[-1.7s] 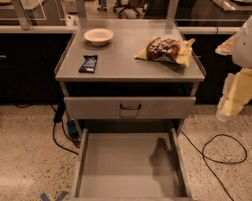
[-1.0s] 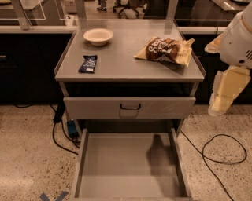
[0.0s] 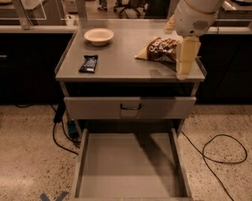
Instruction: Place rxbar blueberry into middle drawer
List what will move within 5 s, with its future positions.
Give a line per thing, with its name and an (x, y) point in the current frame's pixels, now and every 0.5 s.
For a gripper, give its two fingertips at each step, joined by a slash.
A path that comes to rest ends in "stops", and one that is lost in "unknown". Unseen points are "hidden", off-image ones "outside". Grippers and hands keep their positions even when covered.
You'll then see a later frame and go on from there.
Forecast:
robot gripper with yellow fingers: (181, 78)/(165, 27) (162, 77)/(141, 34) (150, 77)/(128, 36) (143, 74)/(120, 33) (138, 65)/(113, 25) (129, 57)/(98, 18) (124, 54)/(92, 14) (120, 55)/(89, 14) (112, 60)/(85, 22) (106, 66)/(81, 28) (104, 68)/(79, 31)

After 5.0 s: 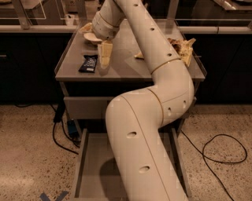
robot gripper with yellow fingers: (104, 68)/(79, 31) (100, 71)/(77, 35) (96, 75)/(74, 39) (95, 74)/(73, 40) (94, 74)/(71, 40) (93, 74)/(71, 40) (94, 75)/(72, 41) (96, 76)/(75, 42) (99, 75)/(80, 40) (95, 77)/(76, 44) (92, 79)/(74, 46)

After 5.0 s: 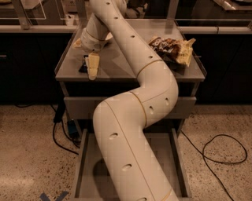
robot gripper with yellow fingers: (92, 79)/(74, 46) (92, 79)/(73, 49) (91, 79)/(75, 56) (91, 79)/(78, 64) (90, 79)/(80, 67) (89, 79)/(80, 68) (88, 79)/(80, 69) (87, 79)/(80, 70) (85, 79)/(80, 71) (84, 79)/(80, 72) (82, 77)/(79, 73)

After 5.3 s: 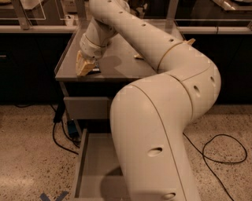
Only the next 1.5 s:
robot gripper with yellow fingers: (80, 76)/(78, 73) (80, 72)/(78, 70) (78, 60)/(76, 57) (77, 51)/(74, 48)

